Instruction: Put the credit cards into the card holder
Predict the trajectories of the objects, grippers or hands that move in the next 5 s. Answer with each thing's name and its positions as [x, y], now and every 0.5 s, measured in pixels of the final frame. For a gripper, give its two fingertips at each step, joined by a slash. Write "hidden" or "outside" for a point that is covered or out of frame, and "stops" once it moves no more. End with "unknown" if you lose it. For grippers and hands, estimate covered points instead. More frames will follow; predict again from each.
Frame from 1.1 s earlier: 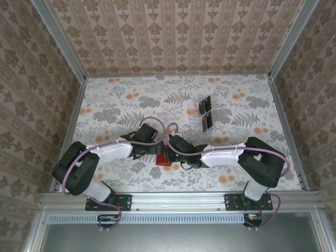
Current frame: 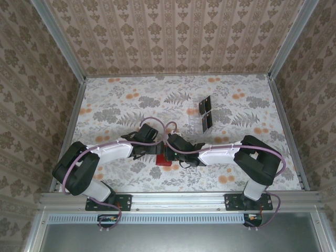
robot's right gripper: [166, 152]/[166, 152] [166, 153]/[166, 153] [166, 153]/[166, 153] [166, 150]/[166, 150] [167, 151]/[167, 151] [166, 151]/[167, 151] [166, 152]/[166, 152] [166, 154]/[167, 154] [167, 155]/[167, 155] [167, 153]/[174, 152] [163, 151]/[178, 147]

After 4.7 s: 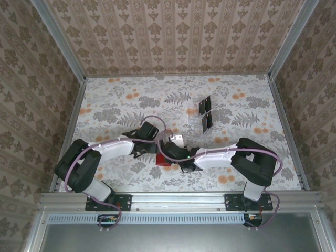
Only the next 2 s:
robot's left gripper: [142, 146]/[159, 147] [140, 131]/[158, 129] [100, 105]/[120, 102] [96, 125]/[114, 122] [103, 121]/[121, 121]
robot's right gripper: [167, 153]/[178, 151] [173, 139]/[189, 137] [235, 109]/[254, 118] [234, 116]/[252, 120] [228, 117]/[246, 119]

